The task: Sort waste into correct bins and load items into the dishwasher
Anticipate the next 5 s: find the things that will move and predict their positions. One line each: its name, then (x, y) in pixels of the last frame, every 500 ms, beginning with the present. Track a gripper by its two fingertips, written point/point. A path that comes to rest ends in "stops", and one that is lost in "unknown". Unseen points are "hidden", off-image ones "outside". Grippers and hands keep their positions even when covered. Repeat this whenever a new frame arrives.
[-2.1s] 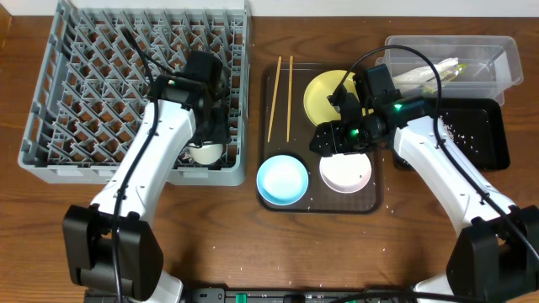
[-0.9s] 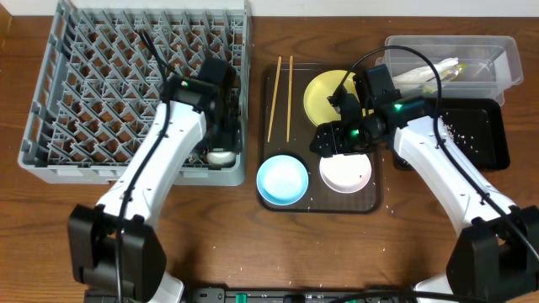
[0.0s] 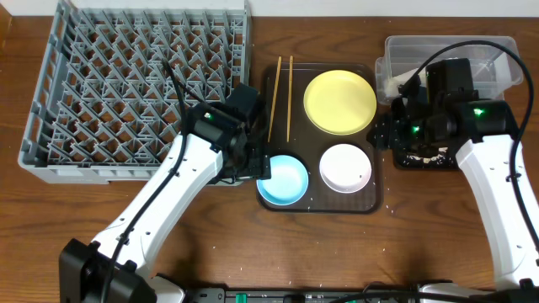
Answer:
light blue bowl: (282, 180) (282, 180) (282, 180) (282, 180) (285, 180) (287, 180) (290, 180) (294, 182) (293, 160) (256, 100) (203, 27)
robot's left gripper: (222, 176)/(260, 172) (239, 181)/(275, 181) (245, 175)/(274, 176) (252, 180)/(273, 181) (259, 181)/(270, 181) (261, 183)/(272, 182) (265, 188)/(276, 186) (270, 190)/(274, 189) (269, 179)/(271, 179) (204, 88)/(205, 88) (172, 23)/(173, 23)
robot's right gripper: (368, 136)/(395, 142) (363, 136)/(390, 141) (363, 136)/(390, 140) (364, 136)/(391, 140) (364, 132)/(390, 137) (364, 131)/(390, 135) (357, 131)/(396, 137) stops

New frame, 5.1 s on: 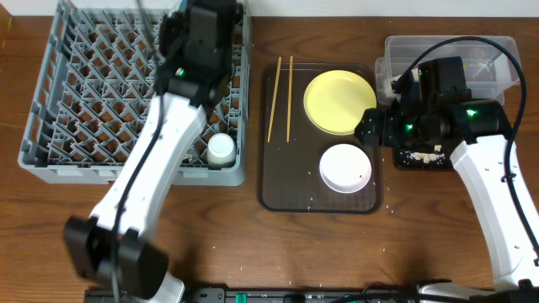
light blue bowl: (195, 17) hidden (191, 12) (191, 12) (192, 13) (193, 14) (199, 17) (205, 21) (216, 33) hidden hidden
robot's left gripper: (174, 17)/(176, 17) (179, 7)/(180, 7) outside/(183, 0) (184, 1)/(185, 1) outside outside outside (211, 1)/(212, 2) (204, 10)/(220, 23) (199, 24)/(226, 35) (194, 26)/(234, 25)

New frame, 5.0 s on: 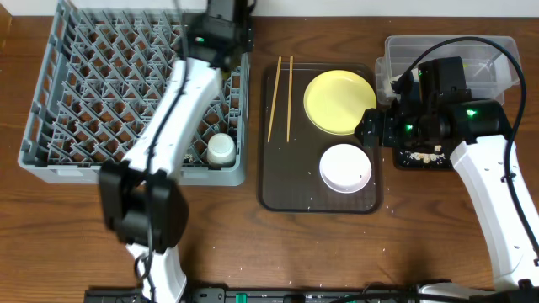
pale pink bowl: (345, 168) (345, 168) (345, 168) (345, 168) (345, 168) (343, 169) (340, 169) (325, 157) (290, 129) (253, 107) (217, 85)
robot's left gripper: (194, 26)/(234, 25) (214, 78)/(254, 71) (223, 121)/(261, 110) (245, 139)/(284, 134) (278, 150)/(312, 151) (297, 162)/(322, 163) (304, 165)/(324, 166) (312, 172)/(313, 173) (246, 103)/(247, 103) (182, 53)/(183, 53) (183, 61)/(184, 61)
robot's right gripper: (357, 131)/(397, 137) (357, 131)/(397, 137) (356, 131)/(395, 137) (429, 125)/(477, 144) (459, 122)/(506, 147) stops

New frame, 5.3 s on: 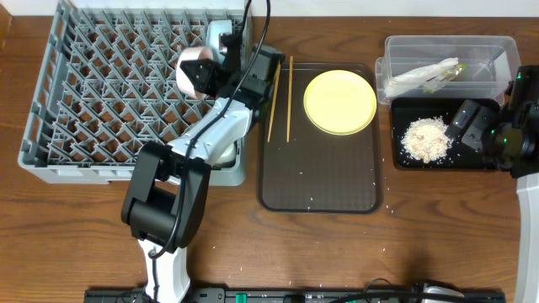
pale pink bowl: (195, 72) (206, 77) (218, 90) stops
yellow plate: (339, 102) (339, 102) (339, 102) (339, 102) (339, 102) (339, 102) (339, 102) (339, 102) (339, 102) (339, 104) (335, 113)
robot's left gripper: (181, 66)/(182, 66) (195, 75)/(196, 75) (209, 74)/(229, 85) (216, 69)/(244, 79) (260, 83)/(300, 87) (283, 129)/(316, 118) (290, 129)/(311, 119) (291, 133)/(312, 126) (310, 121)/(335, 116) (306, 126)/(328, 122) (293, 138)/(315, 135)

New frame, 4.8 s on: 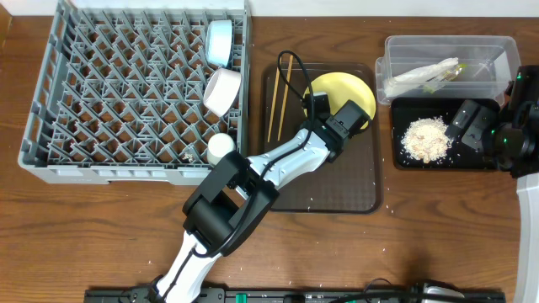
yellow plate: (339, 104) (330, 127) (327, 136) (328, 136) (331, 137) (326, 136) (322, 135) (322, 135) (322, 135) (323, 137) (321, 145)
robot's left gripper: (302, 131)/(323, 127) (279, 149)/(300, 148) (295, 165)/(317, 163) (287, 148)/(302, 143) (297, 146)/(299, 146) (289, 129)/(291, 129) (268, 109)/(271, 109) (273, 141)/(286, 135) (285, 154)/(301, 146) (286, 162)/(295, 156) (290, 157)/(291, 157)

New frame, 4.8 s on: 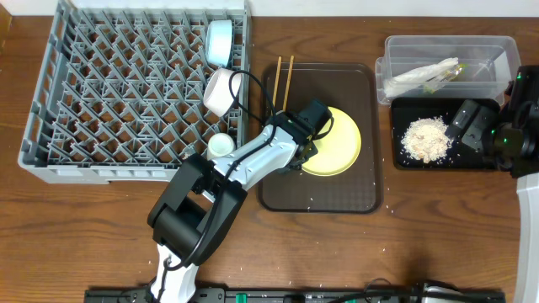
yellow plate: (324, 141) (318, 146) (314, 146) (314, 146) (314, 146) (314, 146) (314, 146) (320, 147) (328, 148) (330, 129) (281, 89)
robot's left gripper: (291, 157)/(292, 157) (279, 150)/(280, 150) (275, 143)/(277, 142) (280, 161)/(301, 153) (288, 170)/(308, 157) (281, 178)/(300, 162) (285, 180)/(304, 164) (296, 169)/(300, 165) (298, 166)/(299, 166) (292, 140)/(294, 139) (238, 103)/(239, 102)

